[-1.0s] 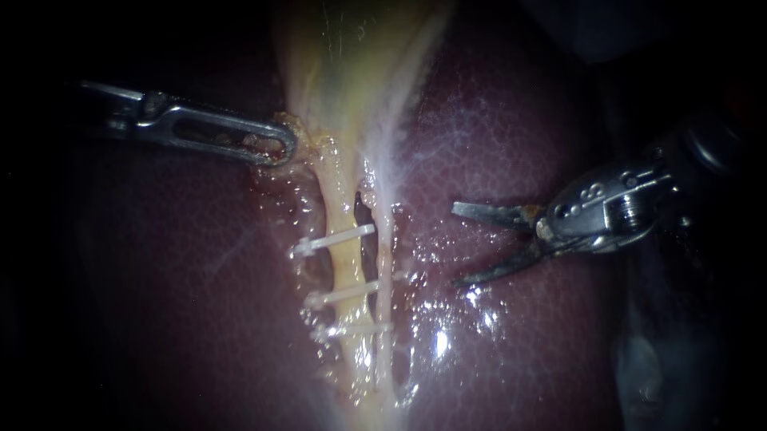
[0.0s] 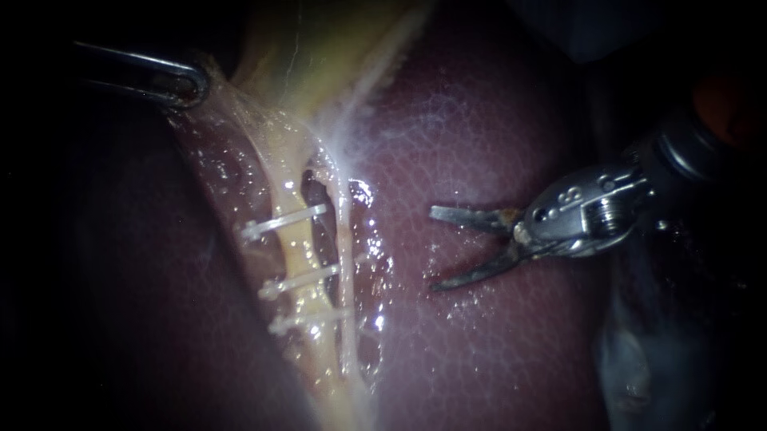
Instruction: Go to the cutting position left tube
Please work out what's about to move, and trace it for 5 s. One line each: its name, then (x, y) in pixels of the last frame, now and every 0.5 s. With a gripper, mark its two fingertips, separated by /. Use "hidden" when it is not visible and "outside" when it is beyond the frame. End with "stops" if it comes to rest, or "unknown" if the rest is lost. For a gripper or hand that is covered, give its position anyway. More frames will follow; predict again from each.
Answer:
yellow tube (cystic duct): (303, 263) (307, 266) (308, 268) (308, 268) (303, 268) (296, 268) (291, 268) (279, 269) (267, 269) (264, 268) (297, 278)
white surgical clip: (284, 220) (289, 224) (290, 225) (290, 225) (286, 226) (282, 227) (277, 229) (267, 232) (253, 225) (248, 220) (284, 205)
white surgical clip: (300, 280) (303, 283) (304, 284) (304, 284) (301, 287) (295, 289) (290, 289) (283, 296) (261, 291) (253, 287) (304, 376)
white surgical clip: (309, 318) (313, 321) (314, 322) (314, 322) (311, 325) (308, 327) (304, 327) (296, 332) (278, 326) (272, 322) (301, 405)
right gripper: (430, 212)/(431, 289) (368, 224)/(375, 293) (330, 236)/(337, 292) (309, 242)/(313, 284) (283, 248)/(290, 291) (251, 256)/(267, 300) (218, 259)/(248, 305) (200, 268)/(228, 321) (200, 257)/(213, 284) (203, 251)/(209, 267) (191, 257)/(189, 261)

